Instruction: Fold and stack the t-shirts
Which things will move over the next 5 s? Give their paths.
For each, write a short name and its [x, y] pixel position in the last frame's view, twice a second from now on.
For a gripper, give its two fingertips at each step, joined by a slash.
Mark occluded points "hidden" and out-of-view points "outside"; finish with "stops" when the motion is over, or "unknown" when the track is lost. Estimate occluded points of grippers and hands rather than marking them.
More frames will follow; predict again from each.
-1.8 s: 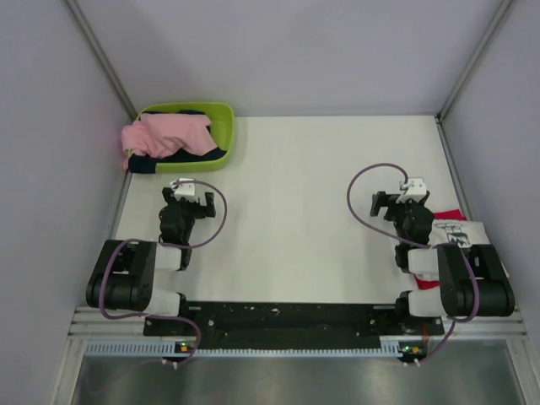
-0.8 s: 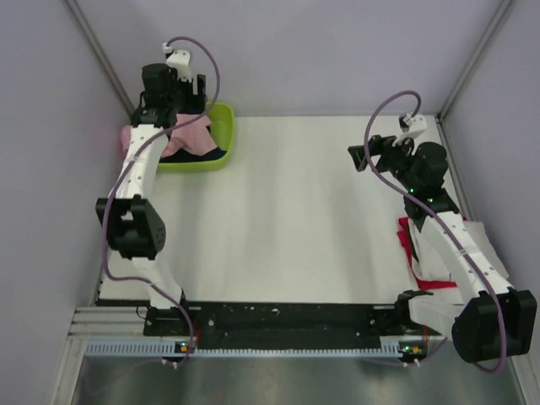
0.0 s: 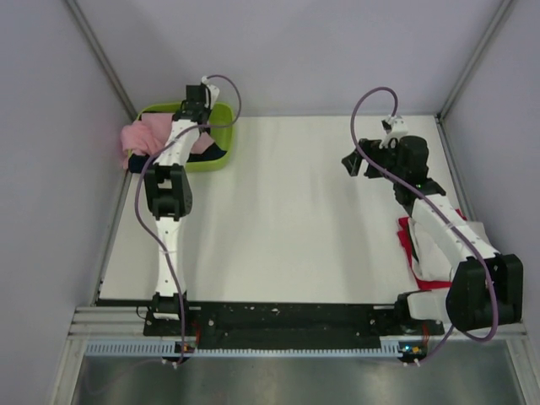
pink t-shirt: [166, 135] [184, 119] [250, 168] [281, 207] [285, 210] [284, 207] [275, 202] [269, 197] [274, 197] [275, 198] [290, 193]
robot's left gripper: [191, 125]/[191, 125] [180, 75]/[180, 75] [257, 92]/[257, 92] [287, 132]/[302, 146] [258, 199]/[266, 217] [248, 238]/[248, 238] [219, 156]/[219, 156] [228, 134]/[243, 146] [223, 204]/[225, 223] [210, 207]/[210, 225] [211, 212]/[211, 212]
robot's right gripper: [343, 160]/[366, 158] [342, 153]/[366, 149] [330, 149]/[351, 141] [343, 183]/[366, 182] [329, 224]/[339, 224] [340, 201]/[340, 201] [366, 160]/[366, 160] [344, 171]/[345, 171] [344, 166]/[352, 167] [348, 212]/[365, 214] [346, 213]/[347, 214]

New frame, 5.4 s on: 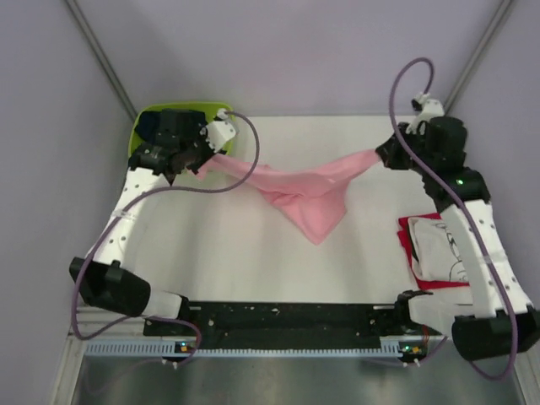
pink t-shirt: [302, 189] [312, 191] [312, 198] [304, 197] [300, 192] [300, 192] [300, 192] [300, 192] [300, 192] [304, 187] [313, 179]
robot's left gripper: [204, 156]/[204, 156] [170, 128]/[170, 128] [213, 120]/[213, 120] [227, 106]/[247, 123] [217, 167]/[222, 188] [203, 208]/[204, 228] [205, 221]/[205, 221] [205, 225]/[205, 225] [206, 225]/[206, 225] [204, 228]/[204, 228] [222, 189]/[222, 189]
robot's right gripper: [377, 150]/[378, 150] [485, 104]/[486, 104] [413, 67]/[414, 67] [362, 103]/[374, 104] [350, 172]/[370, 172] [343, 271]/[362, 271] [355, 270]/[356, 270] [314, 275]/[322, 250] [336, 296]/[332, 274] [340, 270]/[340, 270] [413, 172]/[414, 172]

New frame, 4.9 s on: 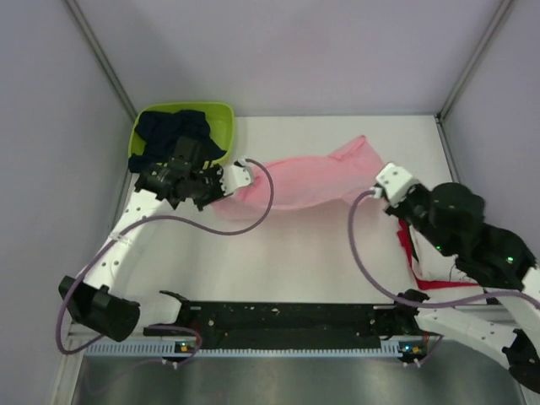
pink t-shirt: [310, 178] [333, 187] [339, 133] [343, 77] [328, 137] [313, 185] [311, 205] [310, 205] [310, 205] [310, 205] [308, 209]
robot's left gripper: [217, 197]/[217, 197] [216, 144]/[216, 144] [244, 61]/[244, 61] [232, 24]/[232, 24] [230, 152]/[230, 152] [219, 220]/[219, 220] [221, 215]/[221, 215] [227, 205]/[227, 205] [218, 179]/[225, 191] [216, 222]/[217, 238] [214, 238]/[214, 238]
robot's right gripper: [393, 184]/[394, 184] [445, 121]/[445, 120] [444, 38]/[444, 37] outside [409, 171]/[409, 171] [383, 226]/[383, 225] [374, 204]/[374, 204] [377, 200]/[377, 199] [379, 173]/[393, 167] [372, 238]/[392, 245] [383, 244]/[384, 245]

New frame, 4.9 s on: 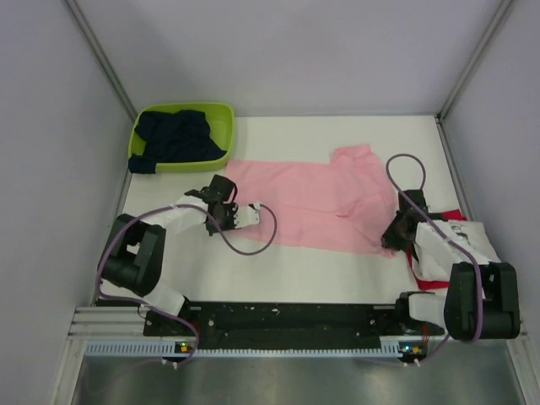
pink t-shirt: [310, 204] [301, 221] [300, 224] [299, 223] [297, 222] [297, 221] [296, 221] [293, 220] [292, 231] [292, 239] [292, 240]
robot's left gripper: [219, 228]/[219, 228] [204, 262]/[206, 282] [195, 200]/[209, 211] [193, 195]/[209, 202] [193, 193]/[209, 201] [190, 185]/[206, 195] [199, 194]/[210, 202] [204, 197]/[204, 197] [200, 209]/[200, 209] [201, 243]/[201, 243] [194, 234]/[204, 250]
robot's right gripper: [385, 245]/[386, 246] [377, 244]/[386, 250] [360, 213]/[360, 213] [335, 221]/[336, 221] [311, 181]/[316, 181] [333, 141]/[345, 140] [319, 147]/[328, 148] [326, 158]/[327, 158] [355, 175]/[356, 174] [367, 230]/[368, 230] [363, 237]/[377, 239]

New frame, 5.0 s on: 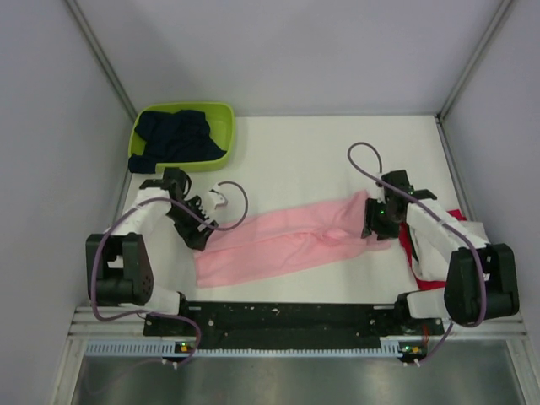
pink t-shirt: [292, 240] [292, 241] [291, 242] [291, 240] [291, 228] [293, 208] [296, 209] [304, 198] [304, 198] [303, 199] [302, 203]
robot's left gripper: [193, 232]/[204, 249] [205, 234]/[205, 234] [197, 238]/[201, 242] [193, 217]/[206, 229] [201, 227]/[213, 237] [216, 237]/[220, 242] [222, 254]/[226, 262] [239, 248]/[240, 270] [257, 245]/[252, 265] [255, 261]/[255, 261] [252, 274]/[252, 274]
robot's right gripper: [364, 236]/[377, 238] [327, 216]/[327, 216] [330, 253]/[331, 253] [354, 201]/[371, 204] [331, 152]/[334, 153] [343, 147]/[362, 151] [354, 162]/[356, 163] [342, 137]/[356, 143] [320, 226]/[323, 199] [318, 284]/[310, 262] [316, 286]/[316, 286]

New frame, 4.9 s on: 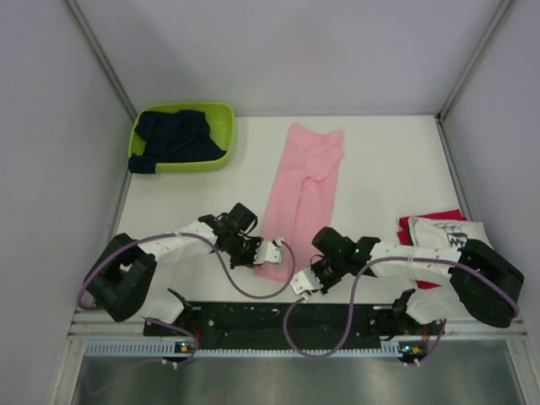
pink t-shirt: [301, 203] [303, 203] [304, 192] [304, 190] [304, 190] [304, 190] [304, 191] [304, 192] [304, 192] [298, 207] [292, 227]
robot's left gripper: [254, 268]/[254, 268] [263, 261]/[263, 261] [279, 177]/[279, 177] [273, 184]/[273, 184] [260, 166]/[270, 180] [272, 215]/[276, 227] [264, 230]/[266, 243] [267, 223]/[267, 239] [269, 232]/[269, 232] [263, 242]/[263, 242] [253, 253]/[253, 253]
robot's right gripper: [313, 282]/[313, 281] [323, 256]/[323, 256] [326, 200]/[327, 200] [330, 195]/[330, 195] [338, 163]/[347, 157] [322, 209]/[324, 209] [335, 222]/[338, 223] [326, 247]/[327, 232] [322, 248]/[321, 238] [325, 254]/[325, 254] [327, 253]/[327, 253]

